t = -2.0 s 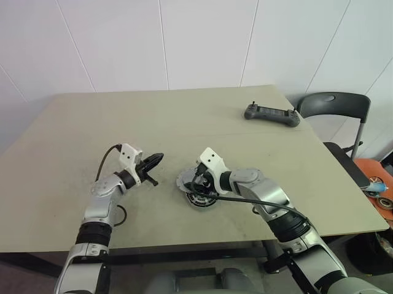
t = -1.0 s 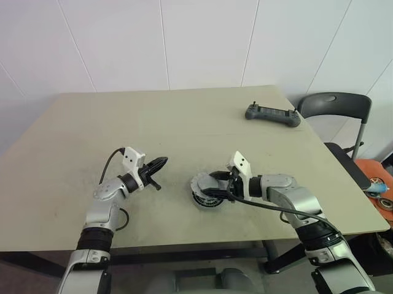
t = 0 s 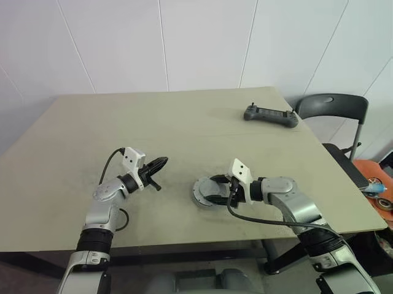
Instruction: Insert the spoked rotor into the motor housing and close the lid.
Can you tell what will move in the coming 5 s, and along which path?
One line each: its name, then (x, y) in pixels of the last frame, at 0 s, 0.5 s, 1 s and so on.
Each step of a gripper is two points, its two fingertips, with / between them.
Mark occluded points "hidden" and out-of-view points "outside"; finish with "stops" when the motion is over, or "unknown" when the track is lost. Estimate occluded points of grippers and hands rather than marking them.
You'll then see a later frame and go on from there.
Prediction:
left gripper: (167, 157)/(168, 159) (168, 158)/(170, 159) (169, 159)/(170, 160) (169, 159)/(170, 160) (169, 159)/(171, 160) (170, 159)/(171, 161) (170, 160)/(171, 161) (170, 160)/(171, 162) (195, 184)/(196, 185) (204, 193)/(206, 195) (220, 152)/(222, 154)

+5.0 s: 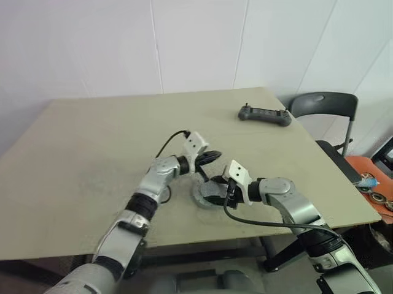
round grey lid: (208, 192) (208, 192) (208, 192) (208, 192) (208, 192) (208, 192) (209, 193) (210, 193) (203, 194) (202, 194) (201, 183)
round grey motor housing: (208, 195) (208, 196) (208, 196) (208, 196) (208, 196) (208, 197) (209, 197) (210, 197) (203, 197) (202, 197) (201, 186)
left gripper: (220, 152)/(222, 154) (215, 160)/(216, 162) (202, 175)/(203, 176) (201, 178)/(201, 179) (200, 183)/(200, 184) (201, 182)/(201, 184) (201, 181)/(201, 183) (203, 179)/(203, 181) (198, 182)/(198, 184) (196, 182)/(195, 184) (197, 170)/(196, 172)
right gripper: (203, 198)/(210, 179) (202, 198)/(209, 179) (202, 198)/(209, 179) (202, 198)/(209, 179) (202, 198)/(209, 179) (202, 197)/(211, 178) (205, 194)/(216, 179) (217, 194)/(227, 188) (206, 189)/(215, 190) (210, 186)/(215, 191) (210, 175)/(214, 182)

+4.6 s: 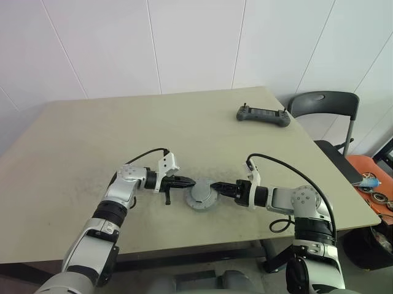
round grey lid: (202, 194) (201, 180) (202, 163) (199, 155) (197, 147) (190, 142) (164, 138) (131, 138) (116, 147) (101, 157) (92, 162)
round grey motor housing: (202, 197) (201, 183) (202, 166) (199, 158) (197, 150) (190, 144) (164, 140) (132, 140) (117, 150) (101, 159) (92, 165)
left gripper: (196, 182)/(195, 184) (197, 167)/(196, 169) (192, 143)/(188, 149) (194, 139)/(190, 146) (196, 134)/(192, 143) (191, 131)/(187, 141) (161, 128)/(159, 138) (125, 128)/(127, 138) (109, 135)/(111, 146) (92, 142)/(96, 154) (84, 148)/(90, 160)
right gripper: (210, 186)/(215, 191) (210, 172)/(214, 180) (212, 156)/(214, 165) (210, 148)/(211, 158) (208, 141)/(209, 151) (207, 136)/(207, 146) (207, 132)/(207, 143) (207, 129)/(207, 140) stops

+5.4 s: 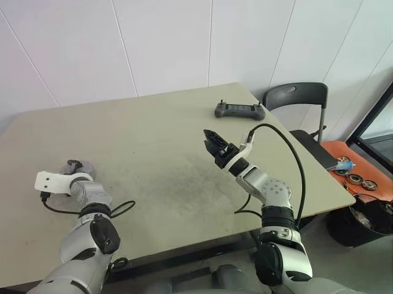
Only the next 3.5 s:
round grey lid: (78, 171) (75, 173) (79, 172) (89, 166) (95, 161) (87, 165) (87, 165) (90, 164)
round grey motor housing: (79, 174) (76, 176) (81, 175) (90, 169) (96, 163) (88, 168) (88, 168) (92, 166)
left gripper: (70, 161)/(79, 170) (68, 165)/(75, 173) (64, 183)/(47, 211) (69, 171)/(48, 195) (81, 133)/(57, 156) (129, 131)/(139, 140) (153, 146)/(169, 158) (150, 150)/(167, 164)
right gripper: (204, 129)/(204, 140) (203, 130)/(203, 141) (204, 131)/(205, 142) (203, 131)/(204, 142) (201, 133)/(203, 143) (200, 142)/(210, 141) (200, 152)/(214, 142) (198, 159)/(212, 145)

